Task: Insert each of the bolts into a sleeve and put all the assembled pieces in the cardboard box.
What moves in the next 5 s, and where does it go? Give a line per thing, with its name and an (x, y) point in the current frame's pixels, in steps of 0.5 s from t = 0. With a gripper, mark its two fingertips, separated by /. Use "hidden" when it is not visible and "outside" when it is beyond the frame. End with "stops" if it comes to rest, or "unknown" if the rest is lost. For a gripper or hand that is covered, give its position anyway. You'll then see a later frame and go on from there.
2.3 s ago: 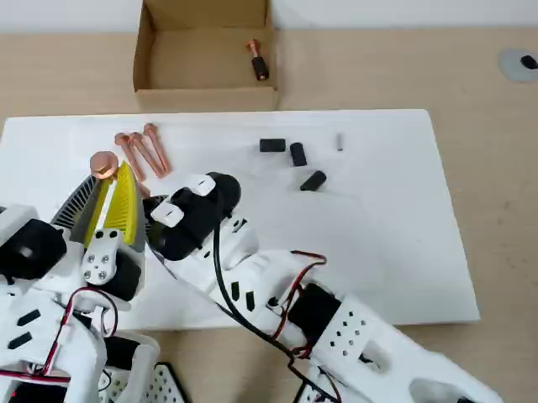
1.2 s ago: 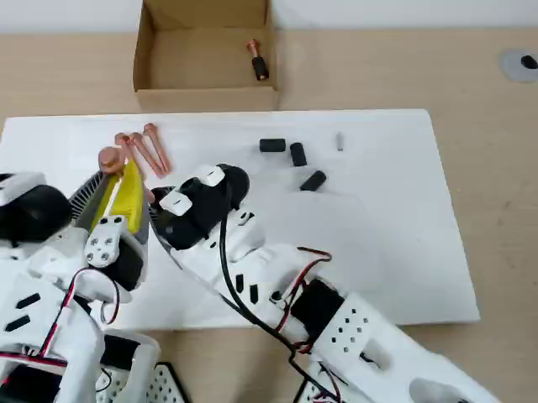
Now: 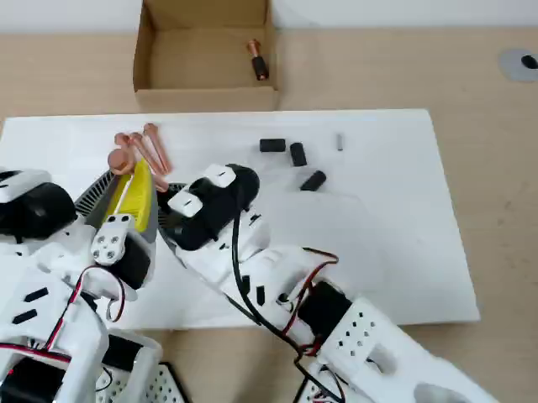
copper bolt: (140, 173) (145, 174) (142, 180) (133, 178) (136, 176) (135, 180) (137, 186) (133, 183) (128, 180) (137, 182) (141, 183)
left gripper: (124, 167)/(144, 160) (130, 168)/(150, 160) (125, 177)/(144, 170) (117, 174)/(136, 167) (119, 171)/(139, 163) (119, 175)/(138, 166) (122, 181)/(141, 174) (117, 178)/(136, 171) (112, 175)/(130, 168) (121, 177)/(140, 170) (124, 179)/(143, 172)

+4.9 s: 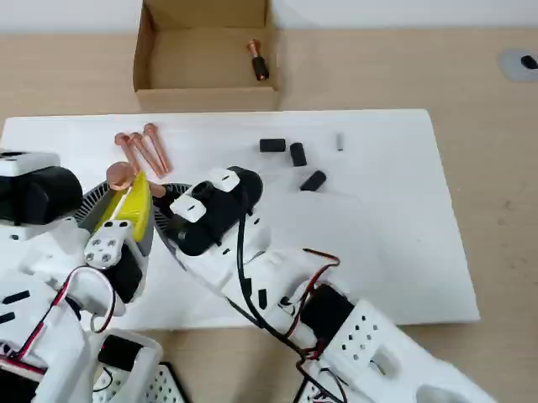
copper bolt: (140, 183) (143, 184) (142, 175) (138, 160) (163, 157) (188, 155) (203, 154) stops
copper bolt: (129, 155) (129, 155) (129, 155) (129, 155) (129, 155) (129, 155) (129, 155) (129, 155) (129, 155) (126, 159) (118, 166)
black sleeve: (162, 198) (164, 199) (165, 198) (167, 196) (190, 178) (213, 159) (226, 149) stops
left gripper: (123, 178)/(142, 170) (127, 180)/(146, 174) (132, 183)/(154, 179) (140, 188)/(167, 186) (118, 182)/(149, 178) (97, 175)/(130, 170) (88, 171)/(119, 163) (91, 166)/(116, 155) (94, 157)/(120, 147) (108, 158)/(130, 150) (110, 163)/(126, 158)
right gripper: (153, 203)/(167, 186) (155, 204)/(169, 186) (157, 203)/(170, 185) (159, 201)/(172, 183) (180, 183)/(197, 167) (202, 164)/(221, 150) (214, 154)/(235, 140) stops

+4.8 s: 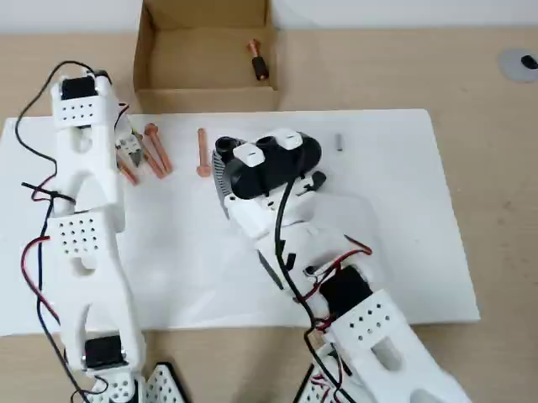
copper bolt: (121, 165) (113, 167) (111, 158) (117, 153) (128, 151) (151, 176) (168, 194) (176, 199) (179, 206) (185, 213) (198, 212)
black sleeve: (225, 149) (225, 149) (228, 147) (223, 173) (211, 216) (196, 232) (196, 232) (197, 233) (197, 234) (197, 234) (203, 228)
left gripper: (114, 164)/(132, 160) (104, 163)/(118, 156) (102, 153)/(116, 147) (107, 148)/(122, 142) (116, 148)/(134, 142) (139, 171)/(156, 164) (155, 187)/(171, 182) (164, 193)/(181, 187) (167, 198)/(185, 193) (169, 203)/(189, 201) (154, 201)/(181, 208)
right gripper: (214, 153)/(235, 140) (214, 153)/(235, 140) (215, 150)/(237, 137) (210, 176)/(230, 161) (199, 221)/(218, 204) (185, 237)/(204, 219) (185, 237)/(204, 219) (186, 238)/(204, 219) (187, 239)/(204, 220) (188, 239)/(205, 220) (192, 232)/(211, 213)

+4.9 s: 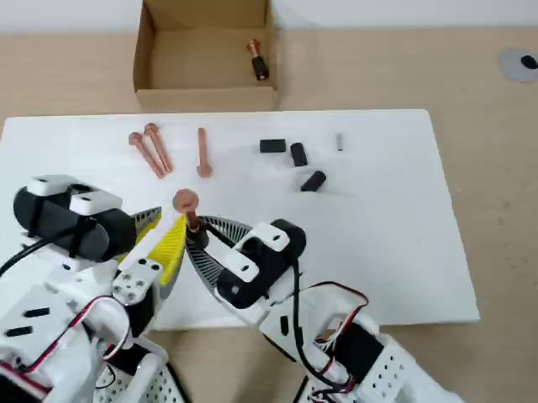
copper bolt: (191, 215) (228, 202) hidden hidden hidden (240, 81) (242, 81) stops
black sleeve: (197, 233) (230, 207) hidden hidden hidden hidden hidden hidden (248, 86) stops
left gripper: (161, 207)/(185, 214) (130, 177)/(164, 183) (100, 134)/(139, 132) (106, 135)/(143, 130) (122, 146)/(153, 139) (137, 157)/(163, 149) (135, 156)/(158, 147) (128, 151)/(149, 142) (121, 147)/(140, 137) (129, 151)/(144, 143) (136, 153)/(148, 144)
right gripper: (187, 238)/(204, 219) (215, 204)/(237, 188) (243, 101)/(261, 91) (247, 83)/(265, 74) (244, 87)/(264, 78) (242, 90)/(263, 82) (252, 92)/(275, 84) (264, 95)/(290, 86) (277, 97)/(305, 89) stops

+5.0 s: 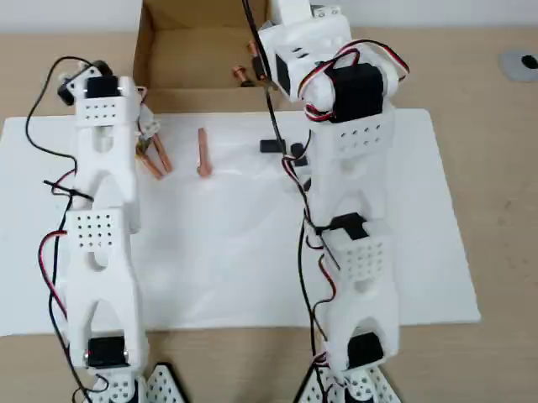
copper bolt: (144, 159) (136, 136) (131, 141) (133, 150) (135, 160) (136, 164) (136, 165) stops
left gripper: (136, 153)/(148, 144) (125, 127)/(139, 120) (120, 129)/(134, 123) (122, 142)/(137, 136) (124, 154)/(140, 148) (125, 159)/(141, 154) (125, 160)/(141, 155) (126, 161)/(142, 157) stops
right gripper: (280, 97)/(308, 89) (298, 109)/(326, 102) (305, 134)/(333, 130) (303, 150)/(331, 147) (302, 166)/(329, 163) (303, 176)/(329, 172) (298, 175)/(324, 171) (297, 176)/(321, 171) (304, 180)/(322, 175) (298, 156)/(315, 152) (288, 125)/(306, 121)

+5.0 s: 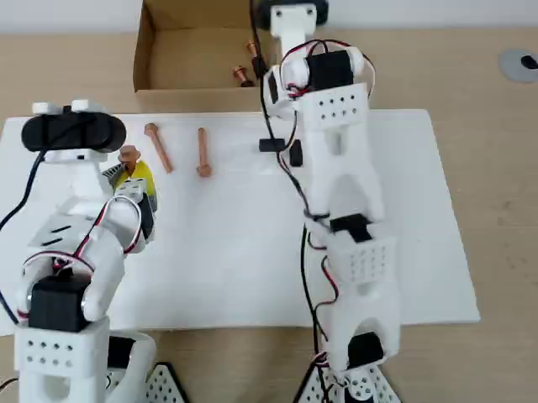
copper bolt: (136, 169) (121, 167) (102, 178) (96, 187) (97, 189) (111, 189) (125, 188) (141, 197) (146, 204) (148, 207) (149, 209)
black sleeve: hidden hidden hidden hidden (202, 206) (186, 214) (171, 223) (169, 226) stops
left gripper: (126, 164)/(142, 160) (105, 159)/(123, 152) (82, 170)/(102, 160) (75, 179)/(95, 169) (77, 181)/(97, 170) (91, 181)/(112, 172) (104, 182)/(127, 173) (120, 188)/(143, 180) (127, 193)/(149, 186) (127, 197)/(150, 189) (126, 200)/(151, 193)
right gripper: (288, 125)/(306, 121) (228, 86)/(248, 74) (218, 116)/(239, 99) (216, 167)/(235, 150) (192, 212)/(210, 193) (176, 222)/(194, 202) (160, 231)/(177, 211) (158, 235)/(176, 212) stops

